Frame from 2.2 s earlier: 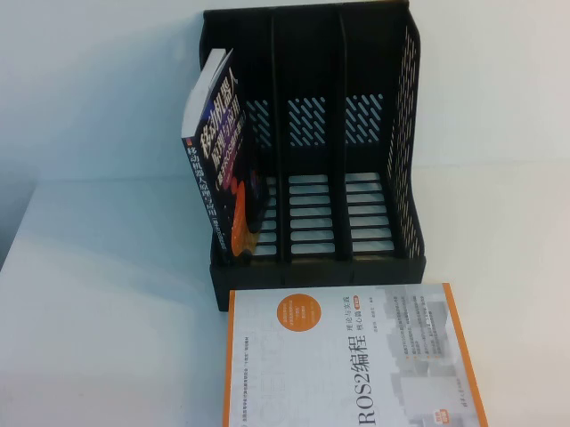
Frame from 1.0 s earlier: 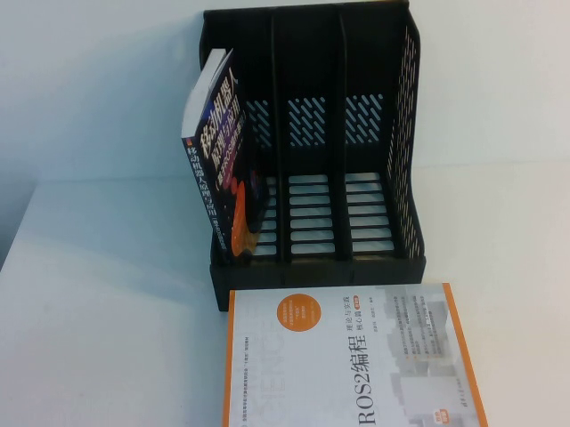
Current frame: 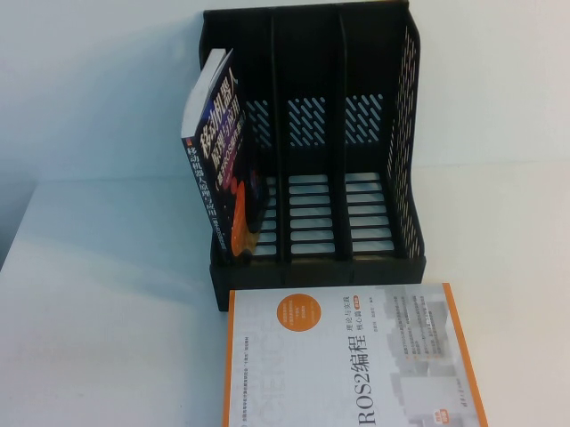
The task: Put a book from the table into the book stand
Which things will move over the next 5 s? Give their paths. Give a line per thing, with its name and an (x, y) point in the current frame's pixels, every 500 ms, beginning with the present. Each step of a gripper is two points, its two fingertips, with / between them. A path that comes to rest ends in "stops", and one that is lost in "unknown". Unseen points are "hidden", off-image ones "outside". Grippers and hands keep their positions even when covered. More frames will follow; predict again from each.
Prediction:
white and orange ROS2 book: (351, 372) (351, 372) (351, 372) (351, 372) (351, 372) (351, 372) (351, 372) (351, 372) (324, 370) (291, 368) (291, 373)
robot's left gripper: outside outside (164, 392)/(164, 392) (174, 387)/(174, 387) (177, 382)/(177, 382) (173, 374)/(173, 374) (142, 397)/(142, 397) (141, 396)/(142, 396) (141, 396)/(141, 396) (150, 389)/(150, 389) (148, 390)/(148, 390)
robot's right gripper: outside outside outside outside outside outside (547, 376)/(547, 376) (487, 387)/(487, 387) (451, 378)/(451, 378) (410, 358)/(410, 358) (432, 371)/(432, 371)

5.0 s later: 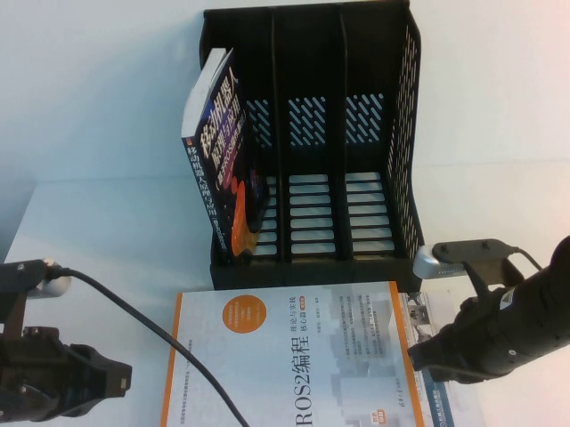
white and orange ROS2 book: (291, 373) (291, 373) (290, 374) (290, 374) (290, 374) (291, 374) (292, 374) (297, 373) (285, 376) (225, 337) (192, 207)
robot's left gripper: (148, 390)/(148, 390) (132, 383)/(159, 382) (141, 390)/(168, 386) (159, 392)/(194, 383) (182, 394)/(212, 383) (195, 398)/(219, 381) (206, 399)/(226, 383) (221, 396)/(229, 387) (222, 387)/(227, 383) (178, 345)/(184, 344) (132, 184)/(141, 183)
robot's right gripper: (432, 371)/(432, 371) (429, 386)/(429, 386) (415, 385)/(416, 385) (428, 363)/(429, 363) outside outside outside outside outside outside outside

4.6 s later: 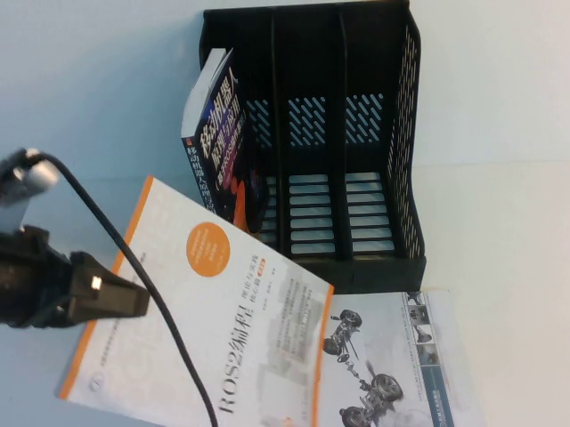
white and orange ROS2 book: (211, 327) (187, 177) (269, 141) (269, 132) (265, 105) (282, 121) (298, 138) (294, 143) (291, 147) stops
robot's left gripper: (164, 320)/(170, 319) (151, 157)/(160, 155) (258, 103)/(268, 102) (269, 71)/(279, 69) (273, 32)/(283, 29) outside (324, 68)/(334, 66) (316, 62)/(340, 62) (295, 32)/(332, 32) outside outside

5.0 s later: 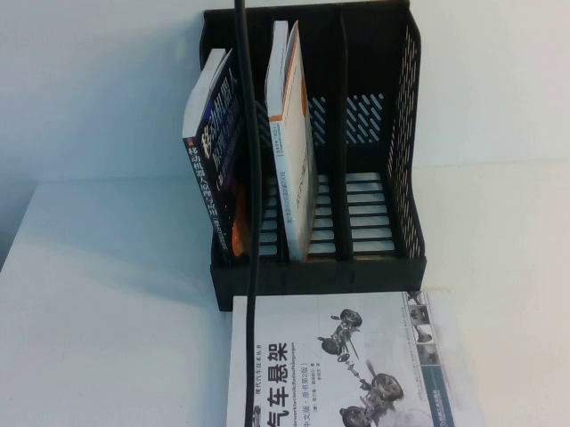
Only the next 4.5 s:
robot's left gripper: outside (66, 98)/(66, 98) (26, 233)/(27, 233) outside outside outside stops

